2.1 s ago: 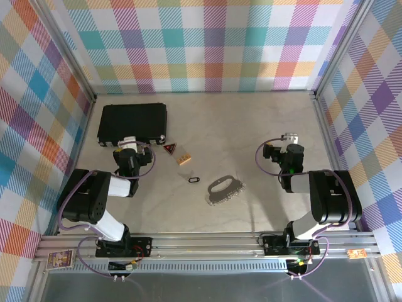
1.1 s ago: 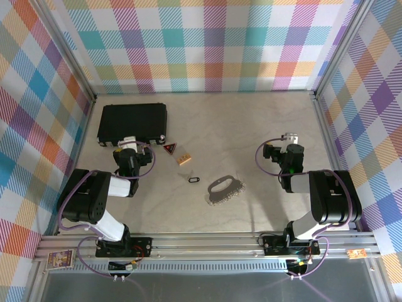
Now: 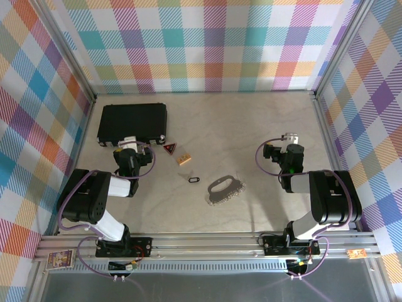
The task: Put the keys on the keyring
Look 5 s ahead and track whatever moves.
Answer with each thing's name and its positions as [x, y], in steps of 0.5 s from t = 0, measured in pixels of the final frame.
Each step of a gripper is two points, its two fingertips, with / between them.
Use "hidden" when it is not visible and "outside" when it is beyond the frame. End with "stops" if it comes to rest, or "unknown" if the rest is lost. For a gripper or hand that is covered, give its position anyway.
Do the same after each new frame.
robot's left gripper: [123, 149]/[145, 146] [122, 146]/[144, 143] [124, 143]/[147, 138] [156, 163]/[175, 161] [186, 184]/[201, 186] [199, 194]/[209, 198] [209, 197]/[215, 202] stops
robot's right gripper: [270, 144]/[291, 145] [271, 137]/[293, 139] [274, 136]/[295, 143] [241, 166]/[261, 167] [234, 184]/[252, 184] [233, 188]/[251, 188] [236, 191]/[254, 190] stops

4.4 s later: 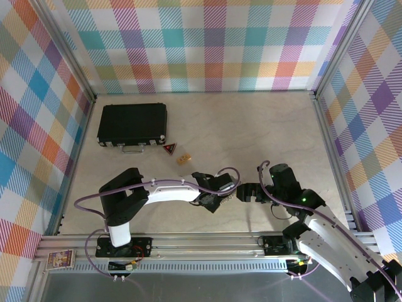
robot's left gripper: [208, 199]/[213, 203] [209, 200]/[212, 202] [210, 199]/[213, 201] [208, 197]/[211, 201] [207, 198]/[210, 201] [206, 198]/[209, 201] [207, 199]/[208, 200] [214, 196]/[214, 196] [218, 188]/[218, 188] [222, 184]/[222, 184] [224, 187]/[225, 187]
robot's right gripper: [237, 191]/[255, 191] [238, 191]/[255, 191] [238, 191]/[256, 191] [239, 192]/[257, 191] [241, 193]/[259, 193] [241, 193]/[260, 193] [242, 193]/[261, 193] [241, 190]/[259, 189] [237, 188]/[249, 183] [236, 188]/[241, 183] [239, 192]/[241, 186]

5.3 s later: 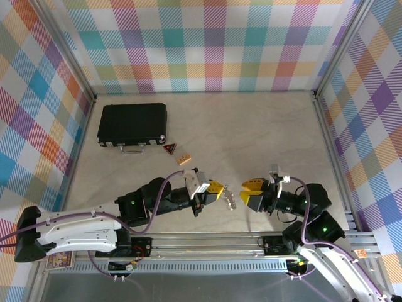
metal keyring plate with small rings: [229, 196] [230, 197] [229, 200] [224, 207] [225, 205] [224, 202] [211, 202] [214, 205] [214, 206] [212, 205] [210, 204]
robot's left gripper: [222, 188]/[223, 188] [224, 190]/[224, 190] [224, 190]/[224, 191] [225, 192]/[225, 193] [225, 193]/[225, 194] [209, 181]/[212, 191] [207, 185]/[211, 197] [201, 185]/[205, 197] [207, 190]/[209, 201] [208, 190]/[209, 197] [208, 191]/[209, 194]
robot's right gripper: [240, 193]/[242, 186] [235, 193]/[235, 186] [231, 196]/[230, 189] [228, 197]/[228, 197] [229, 198]/[229, 198] [223, 188]/[223, 188] [215, 193]/[215, 193] [215, 195]/[215, 195] stops

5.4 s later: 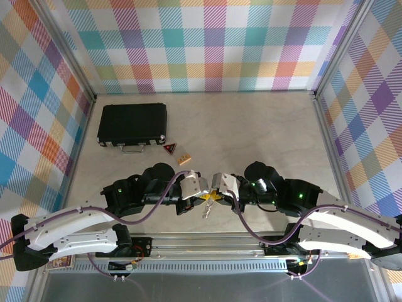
metal keyring plate with small rings: [209, 203] [213, 200] [214, 204] [202, 194] [194, 192] [193, 191] [191, 191] [189, 192] [190, 194] stops
robot's left gripper: [208, 193]/[208, 194] [208, 191]/[208, 192] [208, 189]/[208, 189] [199, 182]/[199, 183] [190, 182]/[190, 183] [189, 185]/[189, 186] [187, 185]/[187, 186] stops
robot's right gripper: [212, 196]/[212, 196] [220, 200]/[222, 187] [217, 201]/[220, 185] [210, 185]/[219, 166] [214, 165]/[229, 153] [215, 166]/[232, 158] [210, 166]/[227, 160] [204, 167]/[217, 164] [196, 176]/[206, 173] [193, 179]/[200, 177] [193, 179]/[198, 178]

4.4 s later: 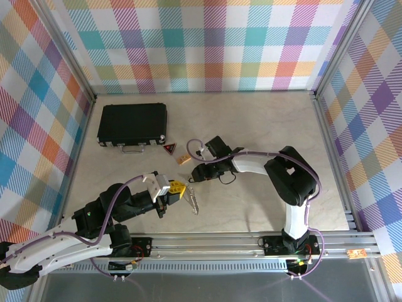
key with black tag: [190, 179] [190, 179] [190, 179] [190, 179] [190, 180] [189, 182] [191, 185] [204, 192] [211, 196] [213, 196] [215, 197]
robot's right gripper: [194, 179]/[201, 177] [193, 179]/[198, 178] [192, 180]/[196, 179] [192, 181]/[197, 180] [191, 183]/[196, 181] [192, 185]/[194, 184] [195, 187]/[195, 187] [209, 195]/[210, 195] [220, 202]/[226, 201] [218, 187]/[224, 187] [216, 193]/[220, 193]

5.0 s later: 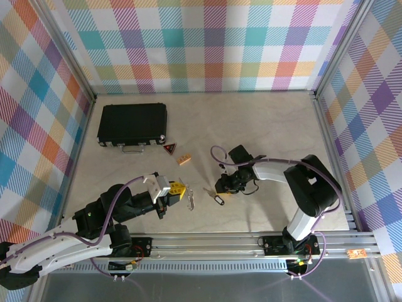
metal keyring plate with small rings: [189, 195] [189, 197] [189, 197] [189, 197] [190, 197] [192, 199] [195, 201] [198, 204] [201, 202] stops
key with black tag: [215, 197] [215, 197] [215, 197] [214, 197] [213, 196] [211, 195] [209, 194] [208, 194] [207, 191] stops
robot's left gripper: [185, 187]/[185, 187] [186, 187]/[186, 188] [186, 187]/[186, 187] [186, 188]/[186, 188] [186, 188]/[186, 188] [187, 189]/[187, 189] [189, 194]/[190, 195] [196, 194]/[196, 195] [198, 193]/[198, 193] stops
robot's right gripper: [216, 193]/[219, 193] [214, 195]/[217, 195] [213, 197]/[215, 197] [211, 196]/[214, 196] [212, 196]/[212, 196] [209, 190]/[209, 190] [212, 191]/[212, 191] [211, 190]/[211, 190] [211, 186]/[211, 186] stops

